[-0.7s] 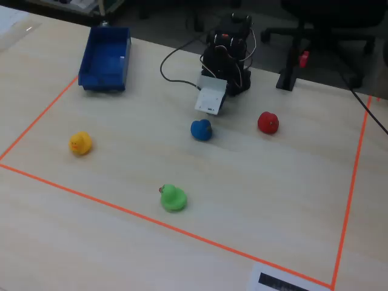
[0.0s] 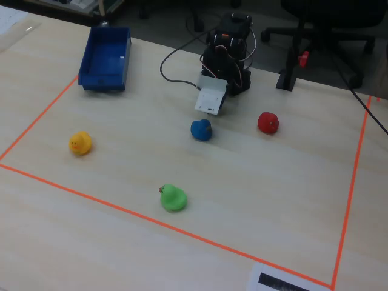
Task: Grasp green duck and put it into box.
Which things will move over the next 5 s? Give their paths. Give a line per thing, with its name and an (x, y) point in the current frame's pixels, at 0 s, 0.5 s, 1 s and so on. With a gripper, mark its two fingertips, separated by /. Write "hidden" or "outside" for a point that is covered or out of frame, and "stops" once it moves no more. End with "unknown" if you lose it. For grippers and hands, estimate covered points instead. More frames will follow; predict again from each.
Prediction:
gripper: (210, 115)/(211, 115) (210, 115)/(211, 115) (210, 115)/(211, 115) (210, 115)/(212, 116) (207, 117)/(207, 117) (194, 110)/(196, 110) (170, 164)/(197, 172) (149, 186)/(178, 198) (146, 193)/(174, 205) (155, 196)/(176, 204) (157, 195)/(162, 197)

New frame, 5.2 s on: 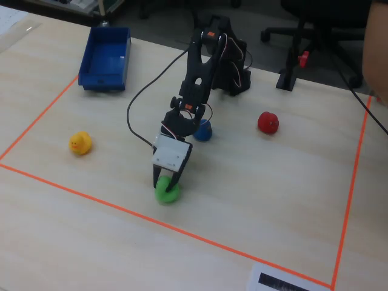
green rubber duck: (167, 190) (144, 128) (117, 63) (111, 45) (106, 47) (104, 53) (107, 57) (109, 60) stops
gripper: (156, 191)/(161, 193) (133, 129)/(137, 131) (106, 55)/(106, 58) (109, 38)/(108, 41) (100, 44)/(99, 46) (100, 49)/(100, 53) (100, 52)/(98, 62) (91, 47)/(90, 51) (205, 98)/(205, 98) (210, 116)/(211, 116) (211, 116)/(213, 116)

